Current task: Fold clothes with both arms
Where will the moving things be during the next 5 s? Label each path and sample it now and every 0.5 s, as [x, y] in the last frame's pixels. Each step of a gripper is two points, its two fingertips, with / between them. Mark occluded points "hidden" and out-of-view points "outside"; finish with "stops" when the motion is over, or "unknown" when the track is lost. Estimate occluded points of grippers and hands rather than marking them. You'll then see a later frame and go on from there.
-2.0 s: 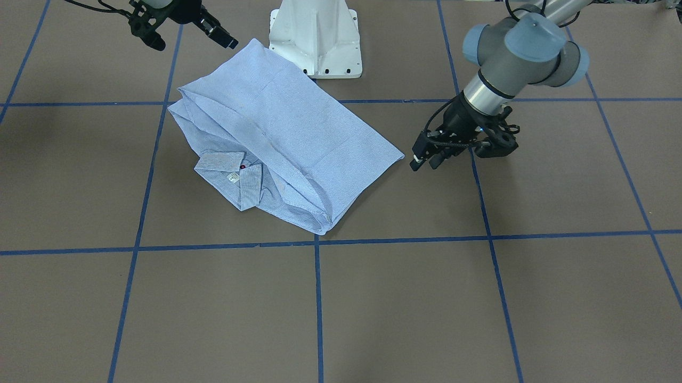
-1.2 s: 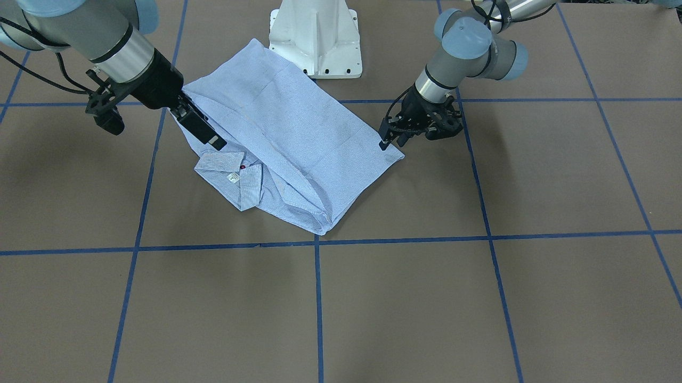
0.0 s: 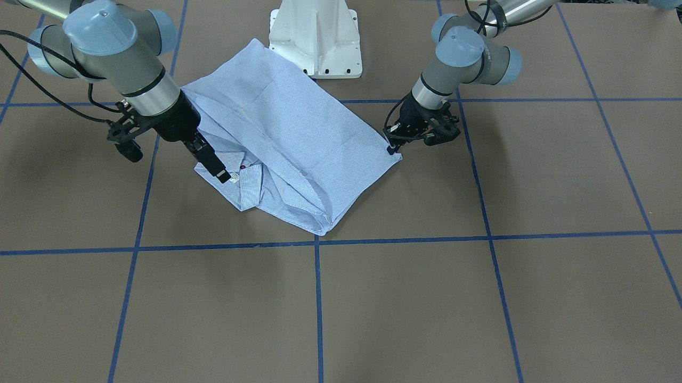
light blue striped shirt: [283, 141] [304, 170] [319, 193] [321, 201] [323, 207] stops
robot's left gripper: [390, 154]/[389, 154] [408, 185]/[408, 185] [415, 262]/[415, 262] [397, 285]/[397, 285] [435, 287]/[415, 288] [463, 276]/[439, 276] stops
robot's right gripper: [226, 180]/[209, 158] [245, 181]/[226, 163] [266, 185]/[245, 171] [293, 190]/[265, 181] [300, 178]/[267, 175] [306, 166]/[270, 167] [310, 148]/[276, 151] [302, 134]/[270, 138] [291, 131]/[259, 137] [265, 133]/[231, 139] [241, 134]/[205, 138]

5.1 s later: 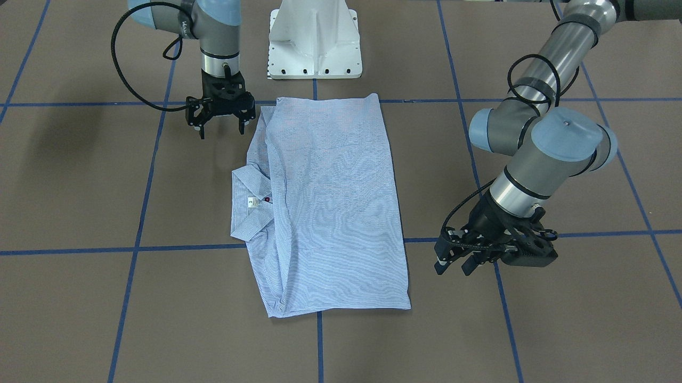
robot's left gripper: [463, 273]/[438, 271] [469, 264]/[444, 262] [471, 261]/[447, 259] stops
robot's right gripper: [241, 134]/[205, 138] [270, 146]/[234, 152] [279, 157]/[244, 162] [265, 166]/[230, 171] [240, 167]/[202, 174] [252, 156]/[213, 158] [277, 132]/[246, 122] [288, 119]/[270, 107] [280, 118]/[267, 105] stops

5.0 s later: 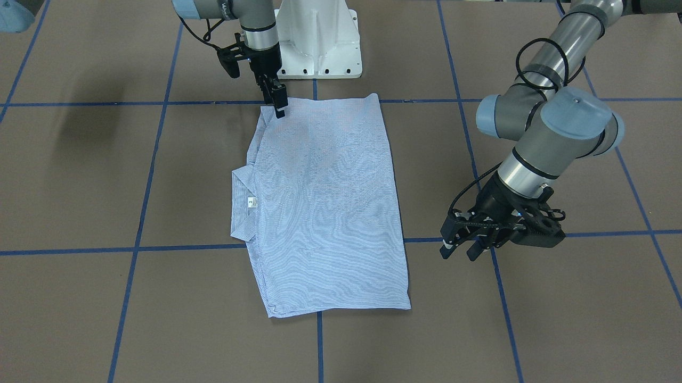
light blue striped shirt: [323, 207] [323, 207] [323, 207] [323, 207] [323, 207] [323, 207] [323, 207] [323, 207] [323, 207] [322, 201] [320, 191]
robot's left gripper: [468, 258]/[443, 256] [468, 258]/[443, 256] [467, 258]/[442, 256] [468, 258]/[443, 255] [463, 248]/[440, 247] [430, 189]/[413, 192] [398, 130]/[385, 134] [383, 106]/[372, 110] [377, 100]/[368, 104] [371, 100]/[371, 100] [369, 78]/[369, 78]
robot's right gripper: [281, 117]/[270, 104] [280, 118]/[269, 106] [279, 118]/[271, 108] [277, 113]/[276, 111] [278, 110]/[277, 110] [276, 109]/[276, 109] [276, 109]/[276, 109] [277, 108]/[276, 108] [277, 108]/[276, 107] [276, 108]/[276, 107] [266, 94]/[266, 94]

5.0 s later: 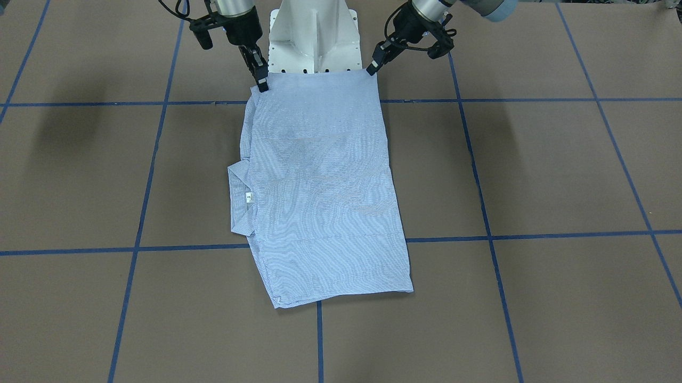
light blue striped shirt: [320, 190] [319, 178] [318, 166] [319, 173] [321, 189] [324, 201] [328, 210] [332, 218] stops
robot's left gripper: [368, 74]/[368, 75] [368, 43]/[368, 43] [373, 49]/[373, 49] [387, 92]/[387, 92] [386, 137]/[386, 137] [399, 180]/[399, 180] [408, 219]/[407, 219] [431, 246]/[427, 248] [465, 253]/[442, 260] [533, 255]/[504, 251] [635, 246]/[600, 234]
robot's right gripper: [265, 92]/[264, 92] [257, 72]/[257, 72] [258, 65]/[258, 65] [258, 117]/[258, 117] [265, 162]/[265, 162] [280, 210]/[280, 210] [293, 251]/[293, 250] [290, 277]/[280, 261] [263, 300]/[242, 270] [179, 298]/[149, 274] [62, 253]/[18, 247]

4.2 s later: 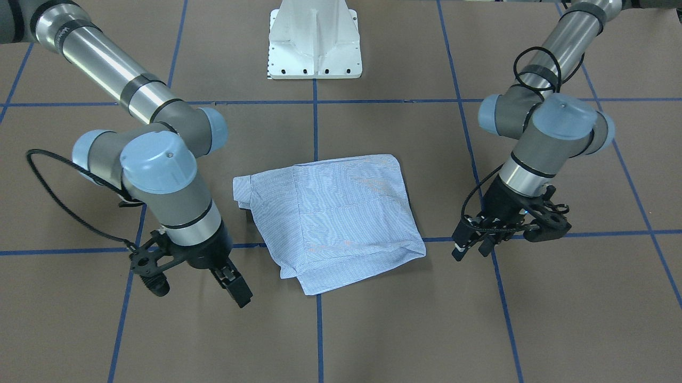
robot's left gripper: [483, 255]/[458, 258] [570, 253]/[539, 246] [669, 239]/[626, 223] outside/[661, 190] outside outside outside outside outside outside outside
robot's right gripper: [242, 303]/[218, 274] [132, 287]/[98, 268] [25, 235]/outside outside outside outside outside outside outside outside outside

